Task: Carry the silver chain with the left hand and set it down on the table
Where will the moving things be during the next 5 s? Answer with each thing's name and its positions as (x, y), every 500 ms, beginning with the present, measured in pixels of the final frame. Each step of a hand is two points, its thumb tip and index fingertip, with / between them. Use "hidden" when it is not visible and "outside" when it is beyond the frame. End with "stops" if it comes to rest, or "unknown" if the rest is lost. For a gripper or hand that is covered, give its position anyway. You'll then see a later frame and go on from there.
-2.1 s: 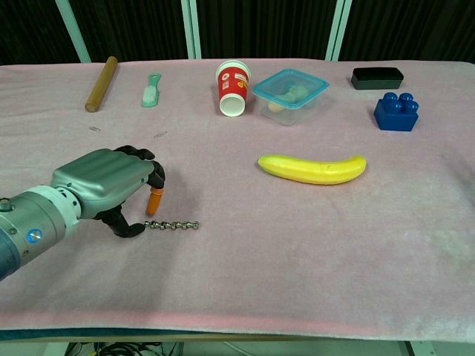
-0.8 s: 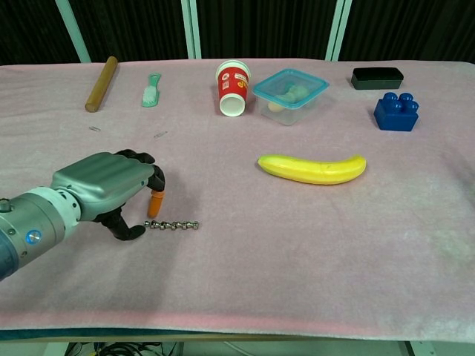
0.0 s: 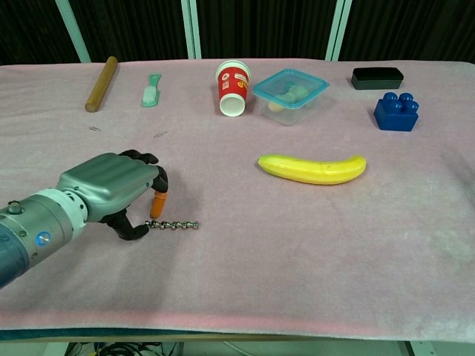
silver ball chain: (171, 225) (171, 227) (171, 228) (164, 199) (147, 160) (137, 141) (136, 141) (129, 143) (116, 131) (88, 126) (89, 131)
metal paper clip: hidden hidden hidden (137, 167) (137, 167) (137, 167) (137, 167) (133, 162) (120, 151) (92, 145) (92, 150)
five-fingered robot hand: (147, 228)/(154, 217) (150, 225)/(154, 219) (151, 220)/(154, 216) (144, 188)/(148, 184) (129, 144)/(135, 140) (123, 124)/(129, 120) (123, 124)/(130, 120) (117, 126)/(123, 122) (103, 115)/(110, 111) (75, 109)/(83, 107) (76, 114)/(84, 111)

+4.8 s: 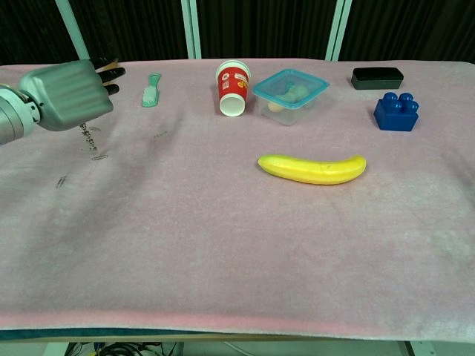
silver ball chain: (85, 131) (95, 133) (96, 126) (122, 92) (149, 96) (159, 112) (160, 115) (147, 98) (104, 94) (88, 105) (84, 112)
metal paper clip: (88, 150) (96, 151) (99, 145) (126, 111) (151, 113) (159, 128) (160, 129) (147, 112) (106, 110) (91, 120) (86, 127)
metal paper clip: (99, 157) (99, 152) (100, 145) (127, 111) (151, 113) (159, 128) (160, 130) (147, 113) (107, 111) (91, 121) (87, 128)
metal paper clip: (160, 134) (160, 134) (160, 134) (160, 134) (160, 134) (160, 135) (160, 133) (146, 117) (105, 115) (91, 124) (86, 131)
five-fingered robot hand: (72, 113)/(79, 110) (82, 116)/(90, 112) (83, 109)/(91, 105) (111, 76)/(118, 73) (139, 80)/(146, 77) (150, 97)/(156, 94) (151, 100)/(158, 97) (137, 82)/(143, 79) (92, 79)/(99, 76) (77, 90)/(85, 87) (73, 97)/(80, 94)

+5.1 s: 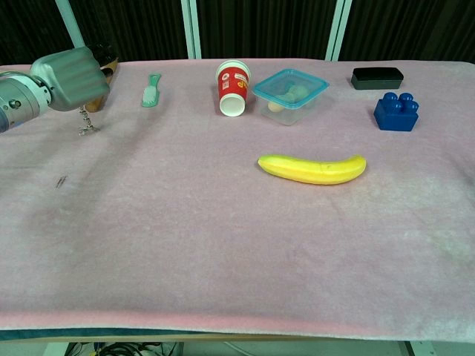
silver ball chain: (84, 113) (90, 111) (90, 111) (89, 106) (76, 116) (52, 137) (46, 154) (58, 156) (64, 148) (93, 147) (131, 161)
metal paper clip: (86, 128) (91, 127) (93, 127) (94, 124) (83, 137) (58, 157) (50, 174) (61, 176) (70, 170) (106, 169) (148, 178)
metal paper clip: (87, 129) (92, 128) (94, 128) (94, 125) (83, 138) (58, 158) (50, 174) (61, 177) (70, 171) (106, 170) (148, 179)
metal paper clip: (86, 132) (91, 131) (93, 131) (93, 128) (81, 141) (56, 161) (48, 177) (60, 179) (69, 173) (104, 172) (145, 181)
metal paper clip: (94, 128) (95, 128) (96, 128) (96, 126) (84, 139) (59, 159) (51, 175) (63, 177) (71, 171) (107, 170) (148, 179)
metal paper clip: (61, 182) (61, 182) (61, 182) (61, 182) (61, 182) (61, 182) (61, 182) (65, 179) (71, 172) (106, 171) (147, 181)
five-fingered robot hand: (73, 98)/(80, 95) (79, 96)/(86, 93) (78, 96)/(86, 93) (75, 90)/(82, 87) (60, 98)/(68, 95) (36, 117)/(44, 113) (32, 135)/(40, 131) (45, 138)/(53, 134) (49, 130)/(57, 126) (75, 130)/(82, 127) (110, 150)/(115, 145)

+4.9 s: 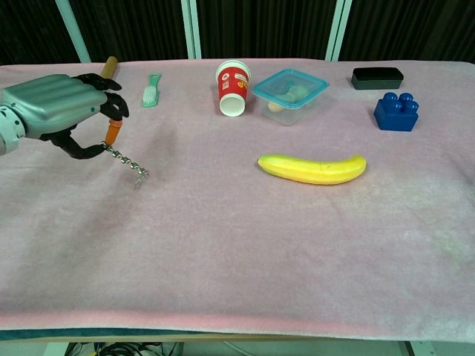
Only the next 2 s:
silver ball chain: (125, 159) (157, 167) (150, 172) stops
metal paper clip: (142, 177) (172, 180) (167, 181) stops
metal paper clip: (142, 178) (172, 181) (167, 182) stops
metal paper clip: (139, 181) (171, 183) (165, 184) stops
metal paper clip: (142, 179) (174, 182) (168, 182) stops
metal paper clip: (140, 180) (174, 184) (167, 183) stops
five-fingered robot hand: (104, 148)/(108, 143) (137, 157)/(140, 153) (127, 162)/(138, 153) (115, 147)/(143, 102) (23, 109)/(44, 48)

